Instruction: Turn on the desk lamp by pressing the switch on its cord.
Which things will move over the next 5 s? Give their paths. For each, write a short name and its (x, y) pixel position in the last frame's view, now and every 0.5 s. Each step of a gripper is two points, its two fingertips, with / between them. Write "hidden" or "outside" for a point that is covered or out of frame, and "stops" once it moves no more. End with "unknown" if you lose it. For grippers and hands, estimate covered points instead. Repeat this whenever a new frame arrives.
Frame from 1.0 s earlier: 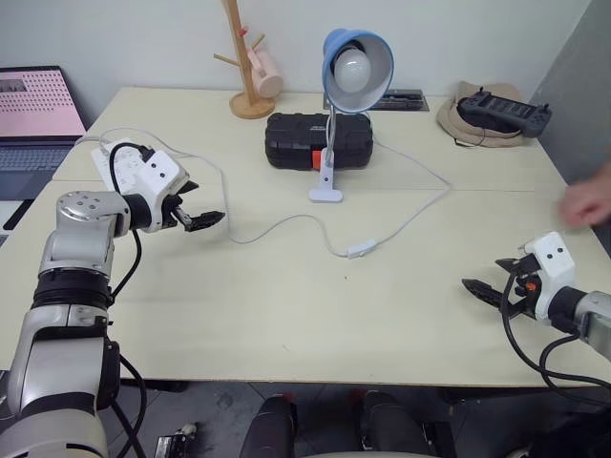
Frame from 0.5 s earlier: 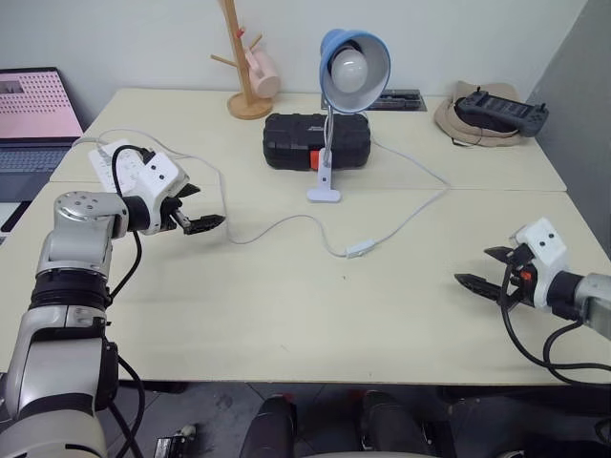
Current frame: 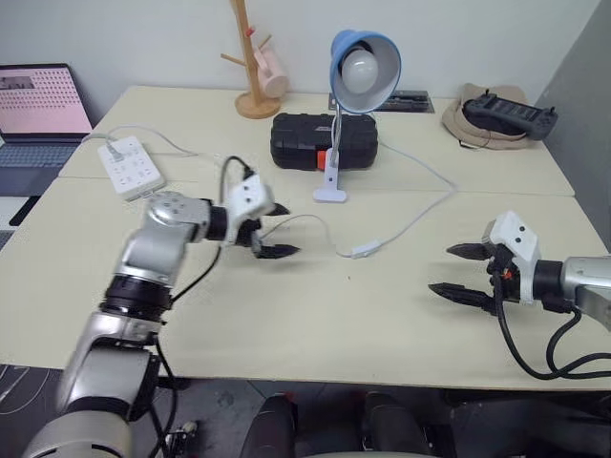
white inline cord switch: (366, 249) (359, 249) (353, 248) (359, 249) (358, 252) (354, 234) (347, 220) (346, 231) stops
left gripper: (291, 212)/(301, 249) (274, 217)/(283, 254) (267, 227)/(279, 265) (261, 233)/(275, 272) (260, 227)/(275, 265) (276, 225)/(292, 254) (323, 226)/(337, 234) (344, 228)/(349, 231) (346, 234)/(351, 237) (344, 230)/(349, 233) (343, 226)/(348, 228)
right gripper: (446, 250)/(428, 285) (443, 245)/(424, 281) (378, 222)/(377, 258) (361, 232)/(365, 266) (364, 246)/(364, 260) (365, 237)/(358, 248) (352, 236)/(348, 240) (351, 248)/(347, 251) stops

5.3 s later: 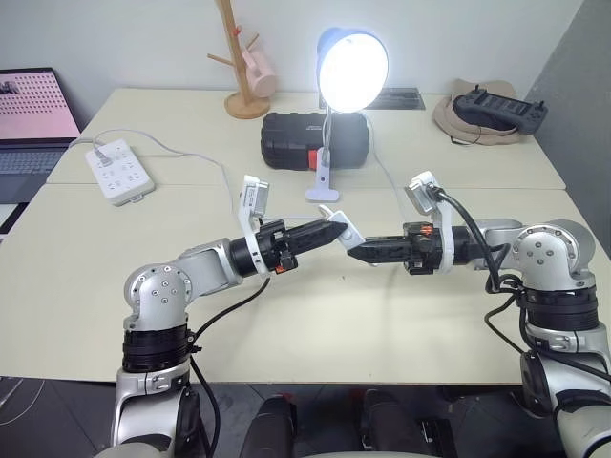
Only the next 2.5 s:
white inline cord switch: (347, 231) (347, 229) (351, 226) (349, 237) (348, 249) (349, 251)
left gripper: (343, 223)/(347, 225) (343, 225)/(348, 228) (289, 222)/(302, 236) (254, 226)/(271, 256) (252, 221)/(267, 257) (248, 212)/(264, 248)
right gripper: (350, 248)/(347, 252) (350, 247)/(347, 251) (358, 237)/(353, 244) (358, 236)/(355, 248) (367, 238)/(366, 265) (378, 239)/(379, 276)

